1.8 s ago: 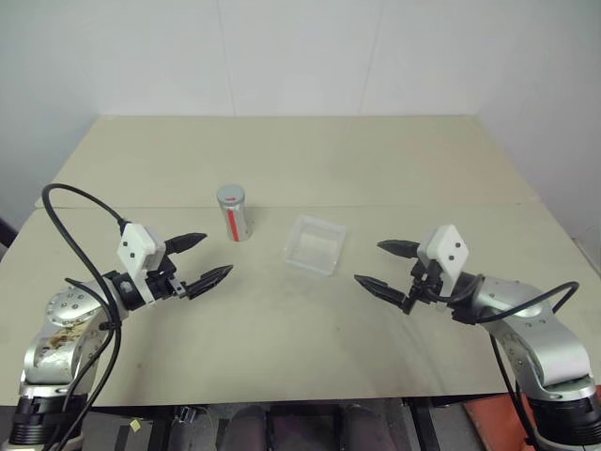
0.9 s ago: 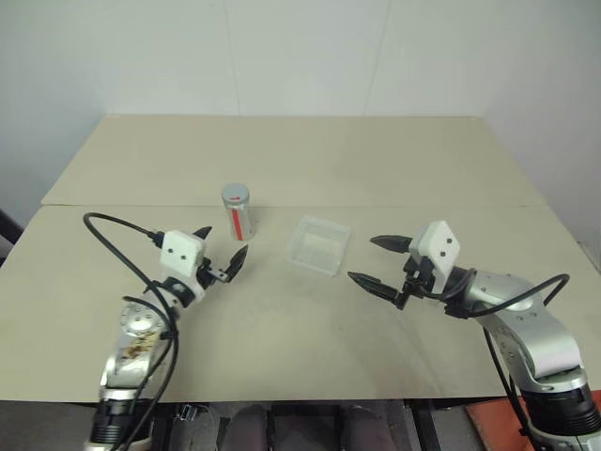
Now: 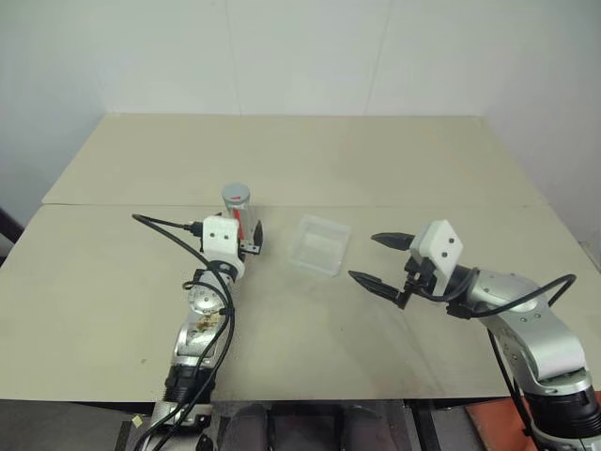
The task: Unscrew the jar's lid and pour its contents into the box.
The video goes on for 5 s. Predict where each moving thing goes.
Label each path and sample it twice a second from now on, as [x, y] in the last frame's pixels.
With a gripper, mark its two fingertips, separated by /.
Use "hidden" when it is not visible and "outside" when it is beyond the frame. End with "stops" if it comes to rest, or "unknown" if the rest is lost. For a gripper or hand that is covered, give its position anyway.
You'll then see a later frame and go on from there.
silver jar with red stripe: [237, 215] [237, 215] [237, 215] [244, 214] [239, 217] [260, 242] [273, 251] [279, 254] [279, 254] [277, 254] [276, 268]
gray lid with red arrow: [234, 194] [234, 194] [234, 194] [242, 192] [233, 194] [255, 219] [269, 227] [275, 229] [275, 229] [274, 229] [275, 244]
left gripper: [221, 212]/[260, 220] [214, 209]/[262, 208] [216, 203]/[266, 205] [226, 201]/[258, 202] [226, 201]/[253, 208] [255, 224]/[274, 240] [268, 231]/[284, 254] [272, 231]/[287, 258] [272, 231]/[287, 258] [271, 232]/[286, 259] [276, 246]/[287, 276]
right gripper: [371, 237]/[348, 272] [372, 238]/[348, 272] [372, 239]/[347, 272] [373, 238]/[347, 272] [361, 226]/[335, 262] [316, 206]/[293, 247] [285, 199]/[263, 241] [271, 199]/[249, 239] [272, 202]/[252, 241] [268, 208]/[252, 241] [262, 226]/[255, 261]

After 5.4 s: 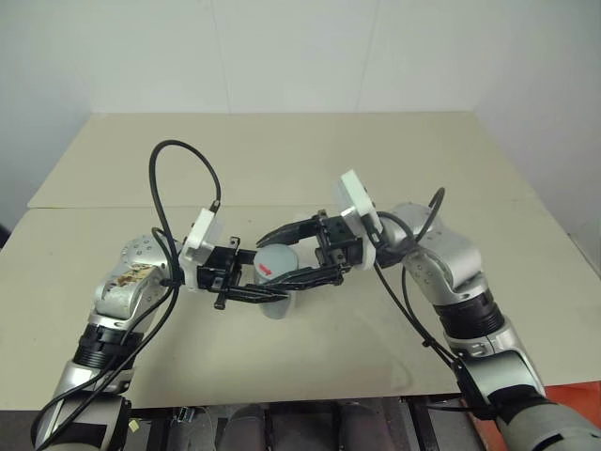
silver jar with red stripe: [275, 286] [273, 278] [277, 272] [286, 270] [285, 271] [285, 270] [283, 268] stops
gray lid with red arrow: [276, 263] [271, 255] [274, 249] [283, 245] [283, 247] [282, 247] [280, 245] [278, 243] stops
left gripper: [283, 264]/[289, 296] [279, 255]/[286, 286] [280, 249]/[290, 278] [287, 247]/[299, 274] [286, 248]/[298, 275] [285, 247]/[296, 275] [284, 246]/[294, 273] [281, 244]/[291, 272] [284, 245]/[295, 272] stops
right gripper: [256, 245]/[260, 286] [264, 228]/[263, 276] [269, 213]/[259, 261] [269, 205]/[248, 248] [269, 211]/[250, 253] [270, 216]/[251, 258] [280, 217]/[261, 259] [293, 217]/[274, 260] [291, 213]/[272, 257] [286, 209]/[266, 253] [280, 209]/[260, 250]

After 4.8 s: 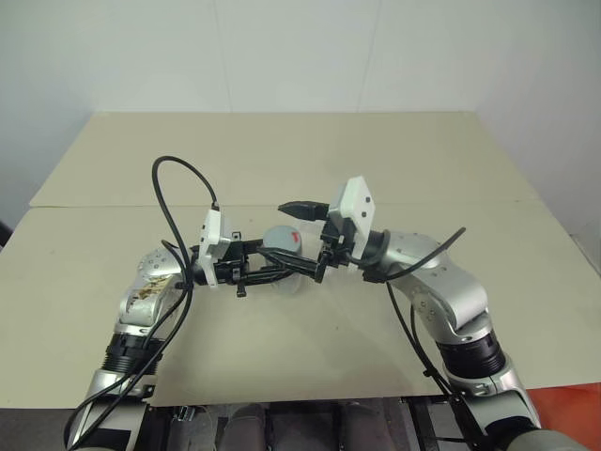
right gripper: [277, 209]/[256, 249] [287, 210]/[267, 252] [309, 203]/[288, 241] [316, 198]/[294, 236] [278, 209]/[258, 251] [283, 212]/[264, 254] [292, 217]/[273, 258] [306, 213]/[286, 253] [325, 207]/[303, 244] [305, 212]/[285, 256] [282, 212]/[264, 256]

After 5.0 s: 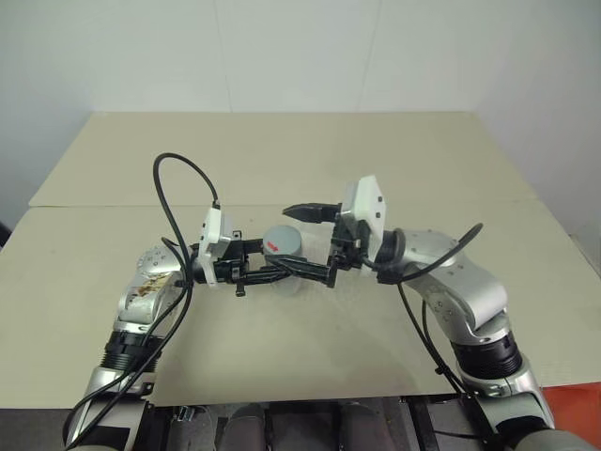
silver jar with red stripe: [285, 264] [285, 264] [285, 264] [283, 266] [280, 270] [275, 265] [269, 241] [266, 223] [278, 202] [306, 167] [343, 188]
gray lid with red arrow: [282, 241] [282, 241] [282, 241] [288, 255] [305, 294] [308, 305] [310, 305] [311, 305] stops
left gripper: [286, 243]/[297, 270] [286, 243]/[297, 270] [286, 243]/[297, 270] [286, 245]/[297, 271] [284, 250]/[294, 275] [278, 246]/[289, 271] [273, 222]/[284, 247] [270, 205]/[281, 231] [283, 188]/[294, 207] [314, 163]/[326, 166] [352, 196]/[362, 195]
right gripper: [282, 212]/[264, 256] [280, 213]/[261, 256] [279, 214]/[261, 256] [277, 216]/[264, 247] [282, 210]/[271, 238] [300, 209]/[287, 234] [327, 221]/[314, 244] [356, 226]/[341, 257] [372, 227]/[355, 266] [380, 229]/[363, 270] [382, 223]/[364, 264]

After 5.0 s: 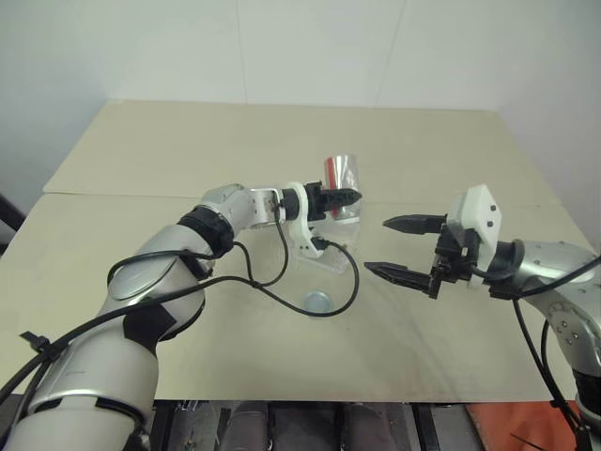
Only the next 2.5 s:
silver jar with red stripe: [343, 188] [311, 152] [261, 184] [245, 222] [244, 230] [244, 230]
left gripper: [352, 196]/[362, 195] [318, 152]/[331, 150] [256, 176]/[277, 181] [231, 209]/[259, 214] [228, 231]/[259, 253] [223, 254]/[250, 281]
right gripper: [382, 223]/[364, 264] [379, 220]/[361, 260] [374, 223]/[356, 262] [371, 225]/[353, 263] [369, 228]/[351, 266] [368, 232]/[350, 271]

